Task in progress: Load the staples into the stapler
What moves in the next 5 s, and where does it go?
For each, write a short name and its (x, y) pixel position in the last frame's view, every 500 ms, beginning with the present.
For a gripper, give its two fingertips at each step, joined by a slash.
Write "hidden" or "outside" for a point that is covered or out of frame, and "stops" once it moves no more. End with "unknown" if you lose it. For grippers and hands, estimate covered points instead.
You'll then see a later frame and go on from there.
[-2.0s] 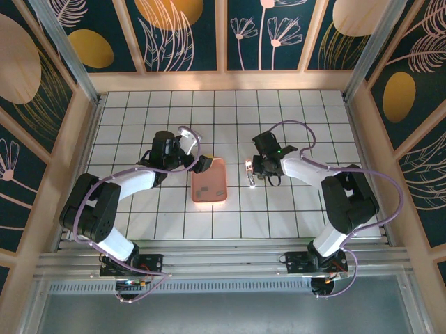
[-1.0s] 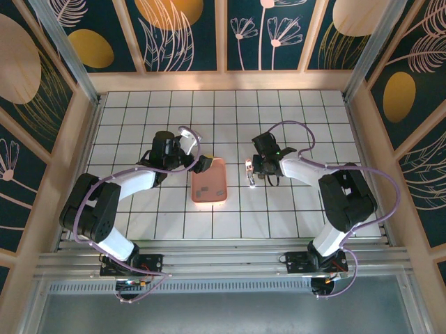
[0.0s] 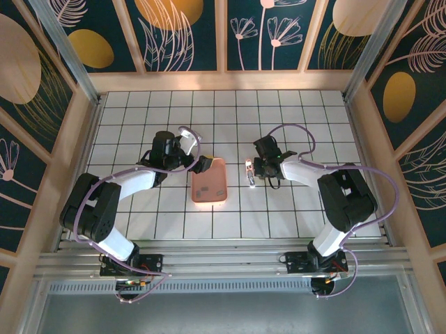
robot's left gripper: (195, 143)/(211, 157) (197, 137)/(213, 151) (214, 118)/(230, 132) (233, 122)/(247, 133) (243, 128)/(256, 135) (238, 141)/(251, 146) (240, 150)/(251, 155) (246, 155)/(255, 159) (249, 157)/(257, 161) (250, 164)/(257, 168) (253, 171)/(260, 175)
robot's right gripper: (262, 168)/(264, 168) (260, 159)/(266, 160) (272, 171)/(277, 174) (273, 174)/(276, 177) (266, 179)/(268, 183) (258, 183)/(260, 187) (255, 186)/(257, 189) stops

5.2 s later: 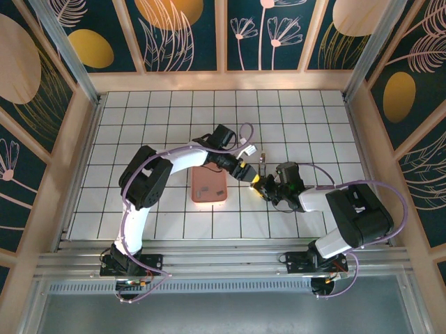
robot's left gripper: (252, 174)/(258, 179) (247, 169)/(257, 175) (235, 150)/(249, 155) (232, 150)/(247, 155) (232, 150)/(247, 155) (232, 149)/(246, 154) (232, 149)/(246, 154) (245, 134)/(259, 140) (259, 139)/(270, 145) (265, 146)/(273, 151) (267, 151)/(272, 156)
robot's right gripper: (254, 187)/(256, 189) (261, 181)/(264, 185) (257, 169)/(263, 174) (254, 174)/(259, 179) (250, 180)/(253, 183) (251, 180)/(254, 183) (254, 181)/(257, 184) (265, 174)/(270, 179) (269, 182)/(273, 186) (265, 179)/(268, 183) (264, 177)/(267, 181)

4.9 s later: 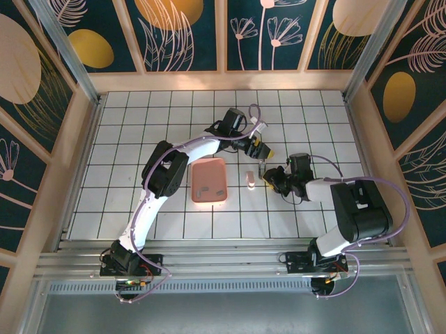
robot's left gripper: (267, 149)/(273, 154) (265, 156)/(269, 162) (263, 162)/(267, 168) (257, 161)/(264, 167) (240, 148)/(254, 153) (229, 151)/(245, 154) (228, 151)/(244, 154) (207, 128)/(228, 130) (127, 133)/(154, 129) (115, 165)/(140, 158) (111, 157)/(136, 150)
robot's right gripper: (264, 177)/(267, 181) (264, 177)/(266, 181) (264, 178)/(266, 181) (266, 177)/(270, 180) (271, 167)/(277, 172) (264, 165)/(270, 169) (262, 171)/(266, 173) (273, 144)/(281, 149) (294, 140)/(317, 146) (304, 153)/(327, 158) (302, 150)/(325, 154)

